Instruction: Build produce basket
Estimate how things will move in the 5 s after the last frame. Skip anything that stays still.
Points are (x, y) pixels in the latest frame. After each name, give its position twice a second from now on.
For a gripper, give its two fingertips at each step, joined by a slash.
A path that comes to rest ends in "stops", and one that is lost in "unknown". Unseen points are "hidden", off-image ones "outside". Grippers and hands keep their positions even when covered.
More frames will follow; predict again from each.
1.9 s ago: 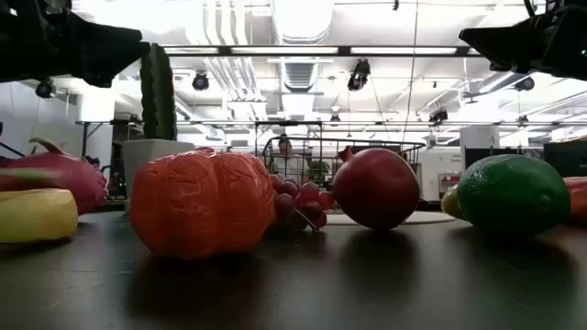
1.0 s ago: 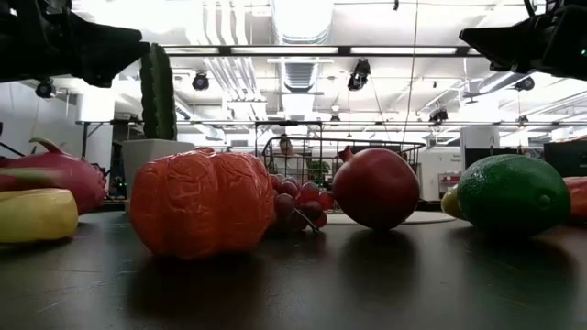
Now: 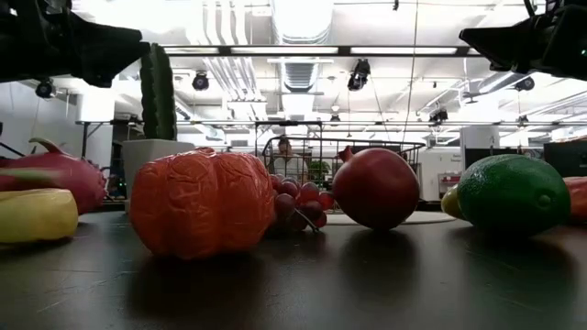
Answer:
left gripper: (141, 35)/(150, 47) (141, 35)/(150, 47) (141, 35)/(150, 47) (141, 32)/(146, 49) (139, 18)/(129, 60) (140, 7)/(121, 66) (145, 3)/(124, 66) (152, 23)/(131, 78) (161, 81)/(144, 108) (171, 139)/(156, 138) (177, 156)/(152, 159)
right gripper: (461, 31)/(460, 38) (461, 31)/(460, 38) (461, 31)/(460, 38) (462, 30)/(463, 43) (463, 26)/(478, 69) (463, 23)/(487, 86) stops

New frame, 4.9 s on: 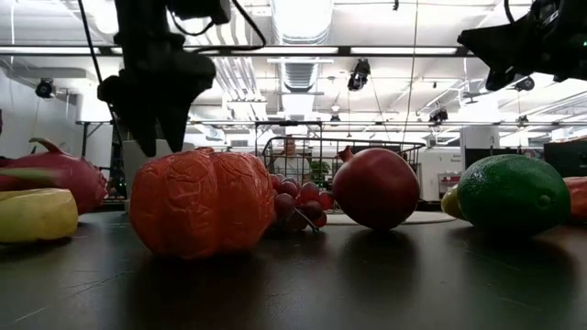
small orange: hidden hidden hidden (229, 144) (315, 55) (319, 95) (319, 124) (315, 141) (314, 159) (308, 166) (300, 180)
left gripper: (176, 152)/(151, 156) (182, 172)/(153, 174) (179, 182)/(160, 182) (225, 126)/(210, 126) (305, 56)/(295, 52) (315, 95)/(306, 88) (320, 120)/(307, 114) (317, 135)/(300, 130) (317, 154)/(299, 147) (312, 157)/(295, 151) (308, 163)/(292, 157)

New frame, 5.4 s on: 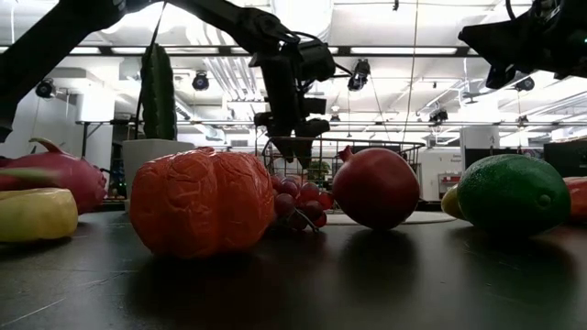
left gripper: (305, 169)/(290, 162) (310, 110)/(295, 110) (304, 44)/(298, 57) (282, 31)/(281, 47) (258, 45)/(254, 58) (245, 24)/(243, 35) (233, 4)/(232, 12) (229, 4)/(228, 11) (228, 9)/(226, 15) stops
right gripper: (459, 35)/(486, 85) (458, 36)/(486, 86) (456, 45)/(486, 90) (455, 44)/(485, 91) (456, 33)/(484, 87) (426, 18)/(454, 62) (396, 3)/(424, 37) (383, 39)/(401, 44) (370, 88)/(377, 66) (338, 132)/(347, 112) (341, 154)/(353, 136)

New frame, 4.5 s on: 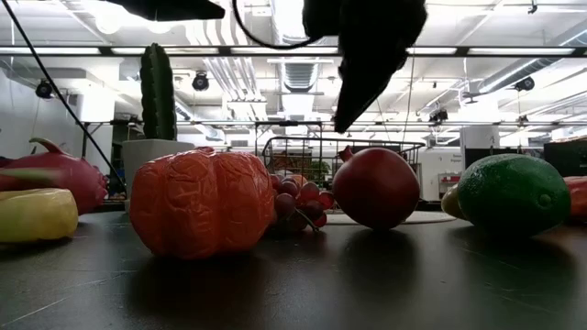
red pomegranate: (376, 189) (385, 190) (394, 191) (391, 191) (385, 191) (379, 191) (378, 191) (378, 191) (375, 190) (364, 190) (367, 191)
left gripper: (224, 10)/(223, 17) (224, 11)/(223, 18) (224, 11)/(223, 18) (224, 11)/(223, 19) (224, 12)/(223, 19) (224, 12)/(223, 19) (224, 15)/(222, 22) (223, 18)/(220, 28) (223, 20)/(220, 30) (223, 21)/(220, 31) (221, 24)/(219, 35)
right gripper: (338, 132)/(347, 112) (341, 154)/(353, 136) (344, 176)/(358, 160) (341, 164)/(359, 158) (337, 144)/(359, 149) (332, 123)/(359, 140) (328, 127)/(367, 148) (334, 179)/(376, 182) (339, 186)/(376, 187) (344, 176)/(356, 177) (337, 140)/(344, 141)

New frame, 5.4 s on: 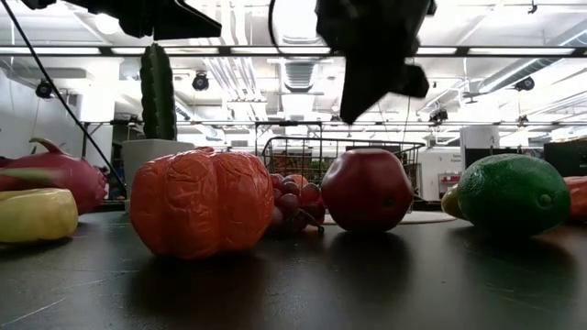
red pomegranate: (367, 191) (367, 191) (367, 191) (367, 191) (373, 190) (375, 189) (371, 190) (369, 190) (374, 189) (379, 190) (390, 189)
left gripper: (221, 26)/(219, 36) (222, 26)/(220, 36) (222, 26)/(220, 36) (222, 26)/(220, 36) (224, 20)/(222, 29) (236, 25)/(234, 35) (254, 40)/(252, 54) (272, 54)/(269, 71) (288, 65)/(282, 81) (298, 75)/(293, 90) (301, 72)/(294, 88)
right gripper: (344, 121)/(350, 124) (356, 79)/(363, 84) (344, 104)/(350, 109) (348, 134)/(354, 140) (363, 153)/(370, 157) (367, 156)/(375, 160) (364, 151)/(370, 155) (361, 146)/(366, 151) (361, 145)/(368, 150) (367, 145)/(374, 149) (377, 129)/(383, 133)

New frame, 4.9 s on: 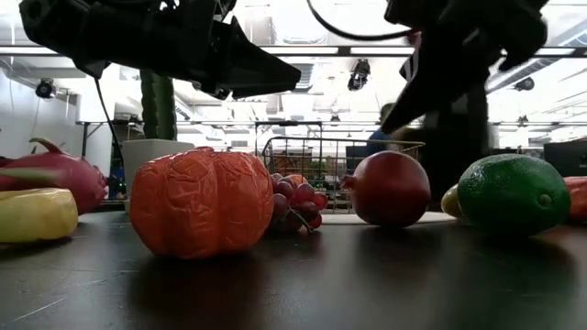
red pomegranate: (390, 189) (389, 189) (384, 190) (392, 189) (392, 189) (392, 189) (393, 189) (395, 181) (378, 128) (326, 63) (317, 49)
left gripper: (301, 72)/(294, 88) (301, 72)/(294, 88) (301, 73)/(294, 89) (307, 79)/(302, 95) (339, 123)/(329, 134) (364, 168)/(353, 173) (363, 178)/(356, 183) (361, 168)/(356, 175) (345, 114)/(340, 120) (300, 41)/(294, 48) (302, 27)/(295, 29)
right gripper: (381, 129)/(386, 134) (365, 126)/(371, 130) (376, 149)/(382, 153) (390, 149)/(397, 153) (392, 149)/(400, 153) (392, 149)/(400, 153) (393, 149)/(401, 153) (396, 141)/(403, 144) (397, 82)/(401, 87) (408, 51)/(411, 59) (411, 55)/(414, 62)

